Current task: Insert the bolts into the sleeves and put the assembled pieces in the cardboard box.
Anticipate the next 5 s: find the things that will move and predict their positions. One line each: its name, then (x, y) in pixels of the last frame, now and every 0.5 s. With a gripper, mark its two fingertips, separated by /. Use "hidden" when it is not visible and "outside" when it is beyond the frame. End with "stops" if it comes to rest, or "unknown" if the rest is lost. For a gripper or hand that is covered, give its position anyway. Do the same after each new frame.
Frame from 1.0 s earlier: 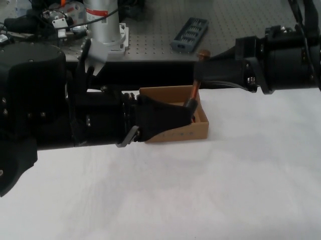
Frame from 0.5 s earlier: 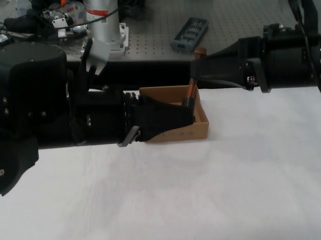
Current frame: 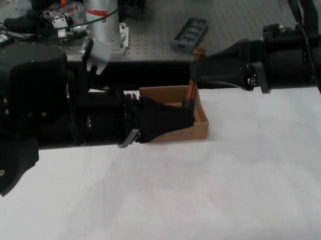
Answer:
copper-colored bolt: (194, 79) (195, 90) (195, 95) (195, 101) (194, 106) (193, 106) (191, 106) (154, 89) (165, 87) (162, 99) (157, 110)
black sleeve: (187, 112) (190, 120) (190, 125) (191, 126) (192, 123) (192, 118) (191, 101) (154, 83) (165, 82) (163, 96) (158, 107)
robot's left gripper: (184, 92)/(185, 106) (184, 97)/(185, 111) (186, 104)/(187, 118) (187, 105)/(188, 119) (189, 100)/(190, 114) (190, 96)/(190, 110) (189, 80)/(191, 94) (153, 67)/(155, 79) (164, 64)/(165, 73) (163, 90)/(163, 98) (160, 83)/(160, 100)
robot's right gripper: (193, 71)/(194, 72) (194, 85)/(195, 86) (196, 96)/(198, 96) (196, 97)/(197, 97) (193, 106)/(194, 106) (191, 97)/(202, 100) (188, 82)/(198, 88) (239, 117)/(249, 120) (287, 143)/(288, 143) stops

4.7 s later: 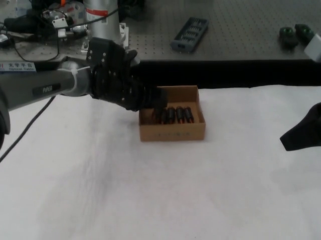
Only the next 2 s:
black sleeve: (159, 105) (158, 108) (156, 111) stops
robot's left gripper: (159, 89)/(158, 98) (164, 88)/(163, 94) (140, 104)/(140, 104) (87, 211)/(87, 212) outside
robot's right gripper: (289, 143)/(290, 143) (291, 148)/(292, 148) (318, 153)/(318, 153) (310, 227)/(311, 227) outside

